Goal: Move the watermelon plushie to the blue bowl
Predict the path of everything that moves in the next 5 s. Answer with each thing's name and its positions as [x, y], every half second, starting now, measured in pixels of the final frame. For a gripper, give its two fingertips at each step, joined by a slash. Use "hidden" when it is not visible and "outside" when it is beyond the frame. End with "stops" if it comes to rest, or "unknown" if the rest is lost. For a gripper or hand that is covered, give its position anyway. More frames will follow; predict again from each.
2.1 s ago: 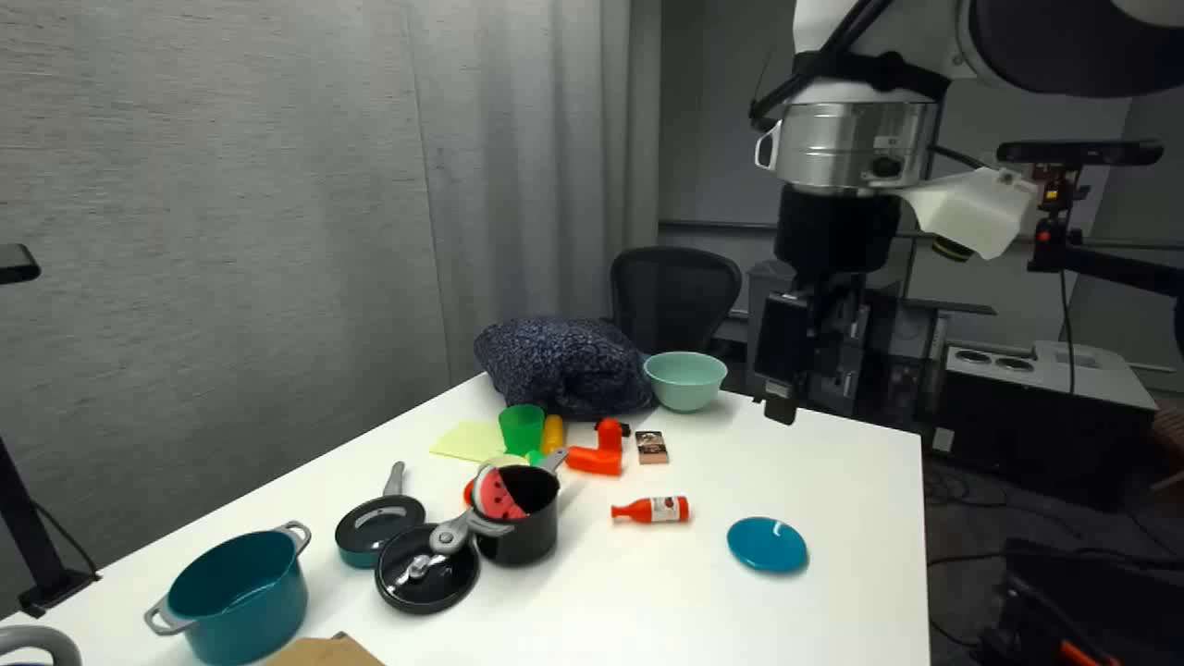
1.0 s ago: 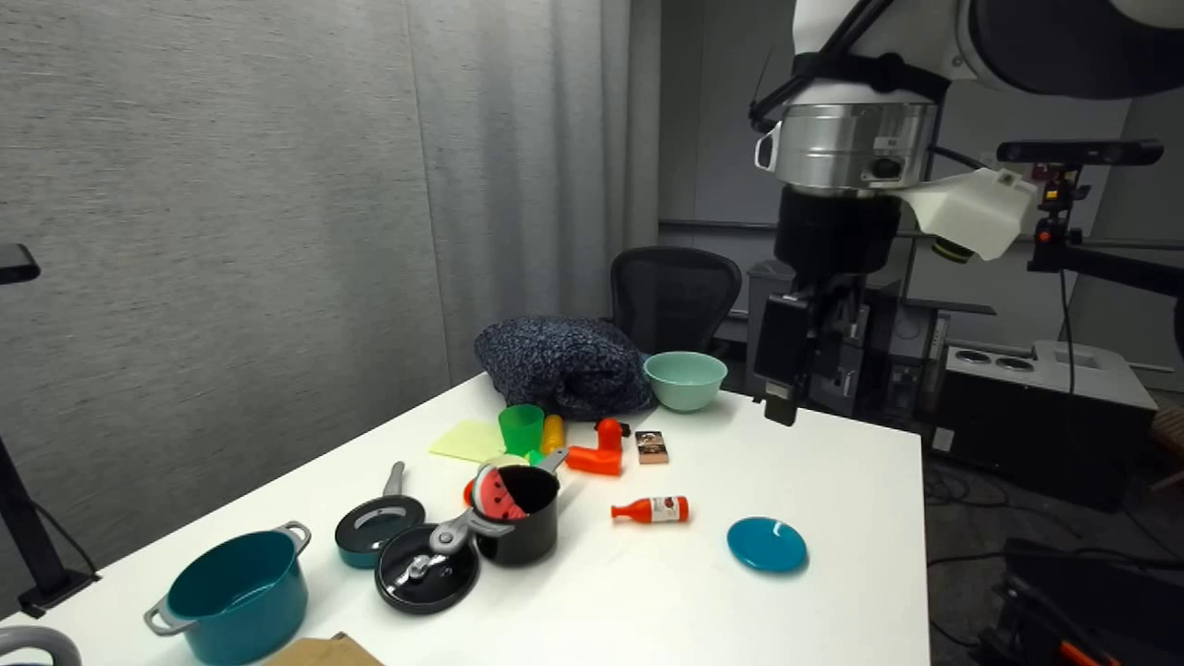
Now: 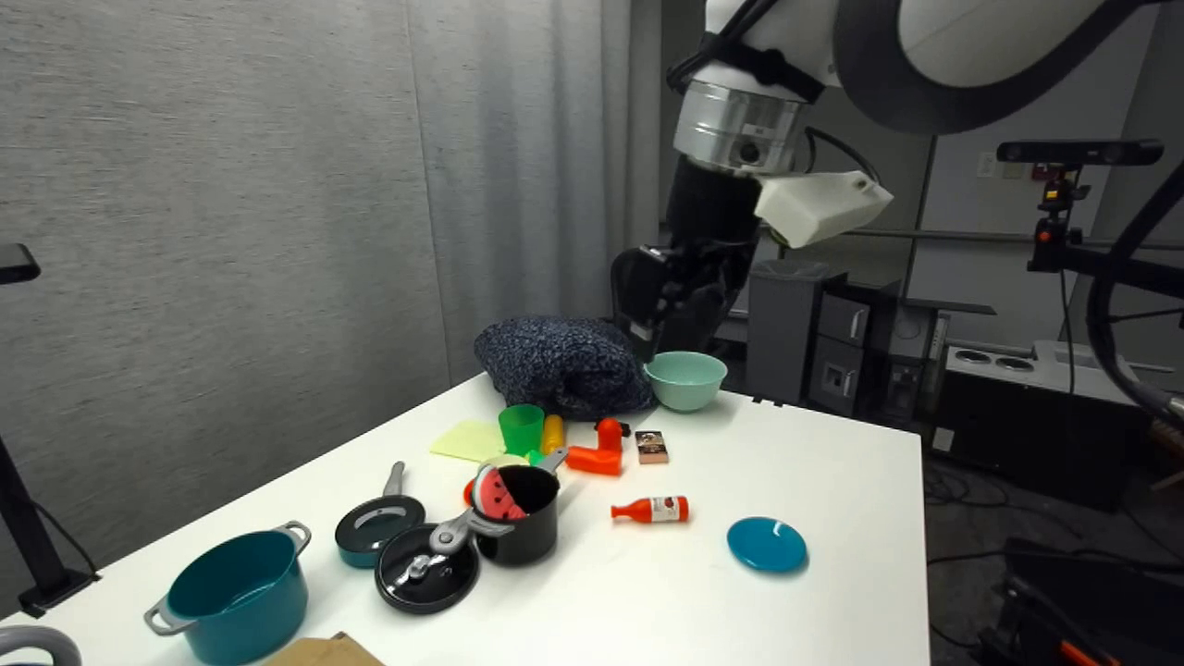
gripper: [698, 328]/[642, 354] [643, 322]/[583, 343] [635, 327]/[575, 348] [641, 336]/[583, 357] [624, 390]/[570, 417] [596, 414]/[542, 443] [583, 429]/[528, 461] [579, 431]/[524, 461] [553, 444]/[495, 468] [553, 468]/[495, 488] [525, 475]/[465, 491]

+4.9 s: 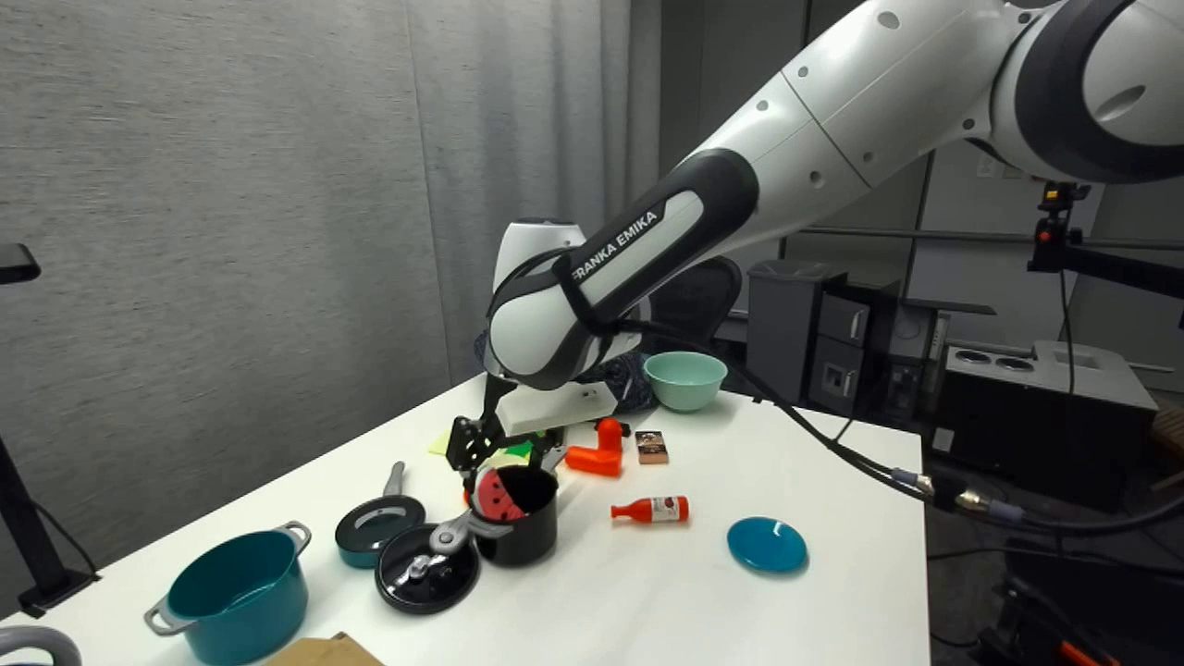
watermelon slice plushie: [500, 499] [501, 498] [502, 496] [504, 493] [505, 490] [504, 492] [504, 491] [510, 466] [517, 442] [532, 411] [559, 372]
gripper: [533, 472]/[473, 489] [522, 485]/[465, 501] [499, 492]/[472, 500] [488, 493]/[479, 495] [520, 480]/[478, 495] [527, 456]/[471, 480] [526, 463]/[478, 483] [511, 474]/[495, 481] [502, 446]/[499, 447] [531, 340]/[528, 341] [575, 300]/[571, 301]

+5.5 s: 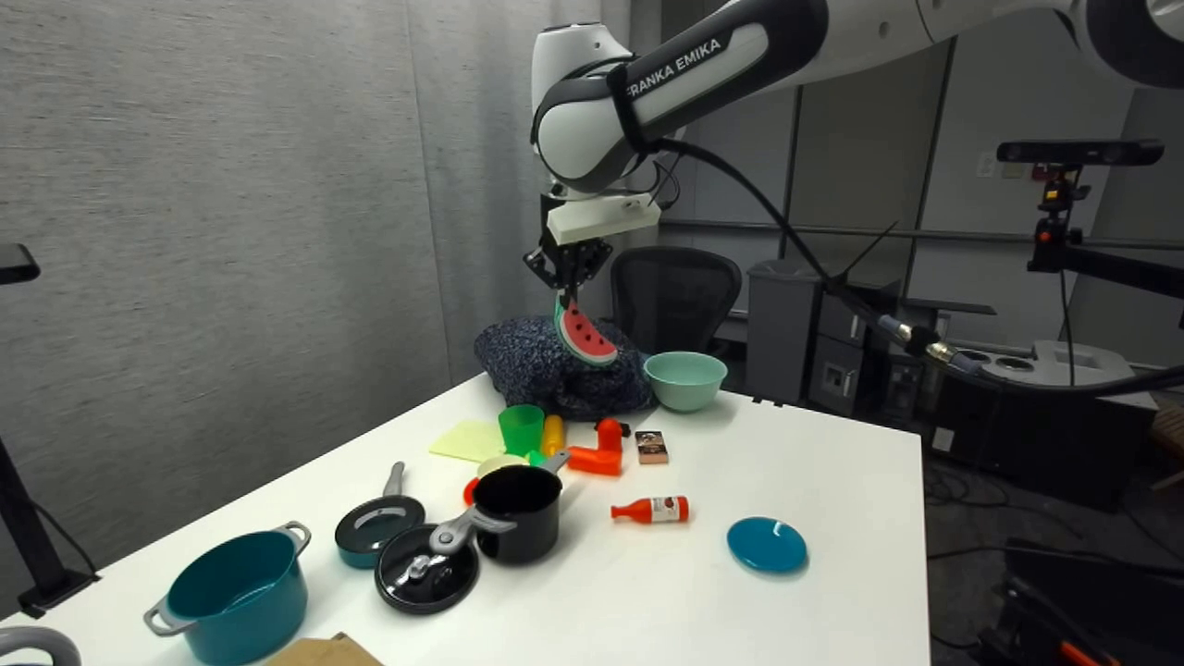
watermelon slice plushie: [585, 335] [613, 330] [641, 325] [668, 321] [673, 342] [677, 363] [675, 373] stops
gripper: [571, 303]/[568, 304] [618, 291]/[615, 292] [674, 278]/[671, 278] [671, 294]/[669, 294] [664, 306]/[662, 305] [677, 302]/[655, 298] [647, 272]/[602, 265] [611, 248]/[559, 248] [598, 245]/[547, 253] [549, 230]/[496, 232] [577, 238]/[528, 248]

